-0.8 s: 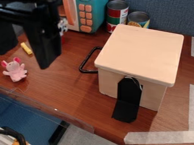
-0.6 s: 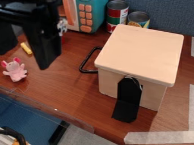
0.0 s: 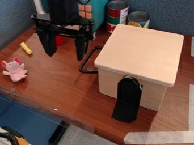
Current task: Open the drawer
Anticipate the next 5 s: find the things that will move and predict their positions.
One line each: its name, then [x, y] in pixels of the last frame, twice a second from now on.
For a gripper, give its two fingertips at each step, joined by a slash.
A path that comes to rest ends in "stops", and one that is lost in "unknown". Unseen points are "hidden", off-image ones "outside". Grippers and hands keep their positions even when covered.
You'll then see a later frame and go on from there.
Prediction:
wooden drawer with red front and black handle: [130, 68] [130, 68] [130, 68] [130, 68] [130, 68] [130, 68] [129, 68] [129, 68] [124, 66] [118, 64] [109, 62]
black robot gripper: [51, 56]/[80, 60] [55, 49]/[79, 53] [60, 47]/[80, 52] [63, 50]/[80, 53] [64, 55]/[79, 54] [71, 58]/[82, 57] [78, 61]/[86, 60] [84, 64]/[89, 63] [79, 61]/[83, 61] [70, 56]/[75, 57] [62, 52]/[67, 53]

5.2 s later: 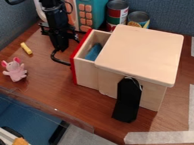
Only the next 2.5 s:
wooden drawer with red front and black handle: [105, 61] [101, 60] [97, 59] [93, 57] stops
black robot gripper: [59, 50]/[63, 51] [55, 49]/[60, 50] [52, 48]/[57, 49] [48, 47]/[53, 49] [43, 43]/[54, 47] [31, 30]/[47, 35]

